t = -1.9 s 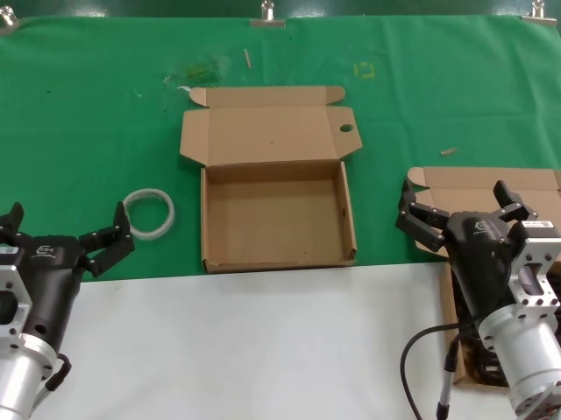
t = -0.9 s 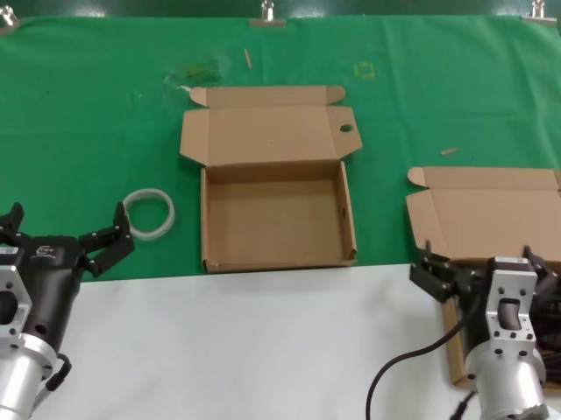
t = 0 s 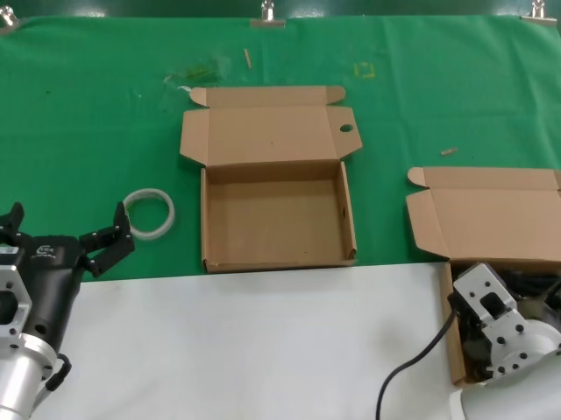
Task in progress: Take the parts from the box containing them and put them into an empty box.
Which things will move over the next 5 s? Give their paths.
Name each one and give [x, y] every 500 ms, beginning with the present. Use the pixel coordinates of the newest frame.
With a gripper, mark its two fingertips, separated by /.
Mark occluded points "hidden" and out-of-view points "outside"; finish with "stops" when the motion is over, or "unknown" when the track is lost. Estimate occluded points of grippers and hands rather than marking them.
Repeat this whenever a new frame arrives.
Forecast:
robot's right gripper: [484, 324]/[559, 276] [522, 331]/outside [532, 314]/outside [525, 306]/outside [526, 296]/[540, 284] [530, 284]/[535, 278] [534, 289]/[538, 285] [521, 301]/[536, 289] [503, 315]/[534, 289] [496, 316]/[549, 271] [500, 315]/[557, 267]

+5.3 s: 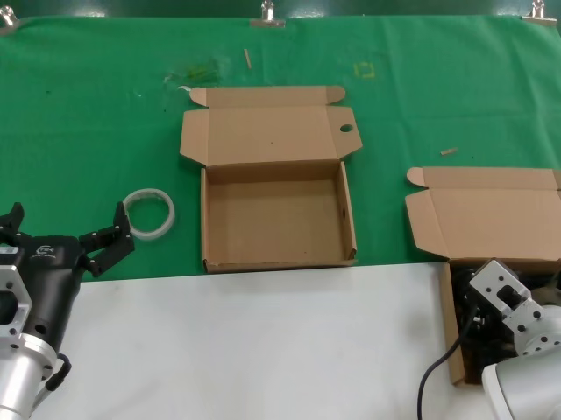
bundled black power cable: [508, 308] [510, 305] [509, 290] [491, 245] [428, 188] [360, 163] [321, 171] [322, 187] [321, 191] [319, 192] [312, 187]
robot's right gripper: [507, 310]/[557, 265] [505, 303]/[539, 272] [503, 291]/[517, 279] [499, 254]/[507, 247] [416, 182]/[422, 174] [344, 152]/[350, 144] [318, 173]/[323, 165] [316, 195]/[322, 188] [314, 195]/[321, 188] [311, 198]/[318, 191] [309, 193]/[316, 186]

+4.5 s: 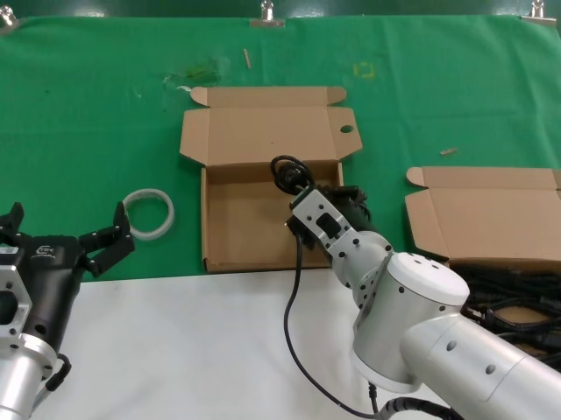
bundled black power cable: [319, 192] [312, 187] [304, 183] [299, 181] [295, 182] [290, 182] [275, 184] [253, 188] [244, 190] stops
robot's right gripper: [311, 198]/[318, 191] [309, 193]/[316, 186] [302, 188]/[309, 181] [282, 182]/[289, 175] [272, 179]/[279, 173] [275, 183]/[284, 175] [270, 189]/[291, 170] [257, 198]/[301, 162] [253, 190]/[319, 154] [278, 176]/[357, 149] [326, 168]/[410, 152]

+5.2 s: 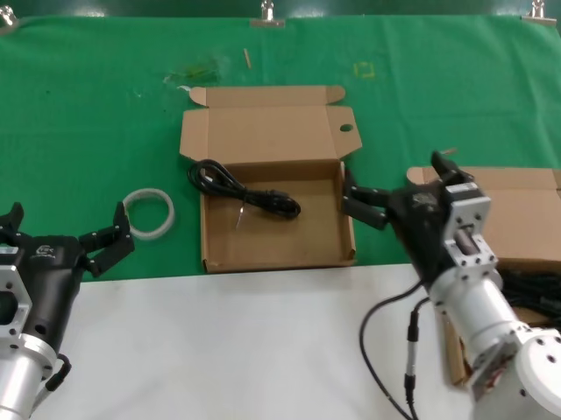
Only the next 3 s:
robot's right gripper: [350, 169]/[434, 156] [415, 180]/[504, 173] [428, 184]/[518, 178] stops

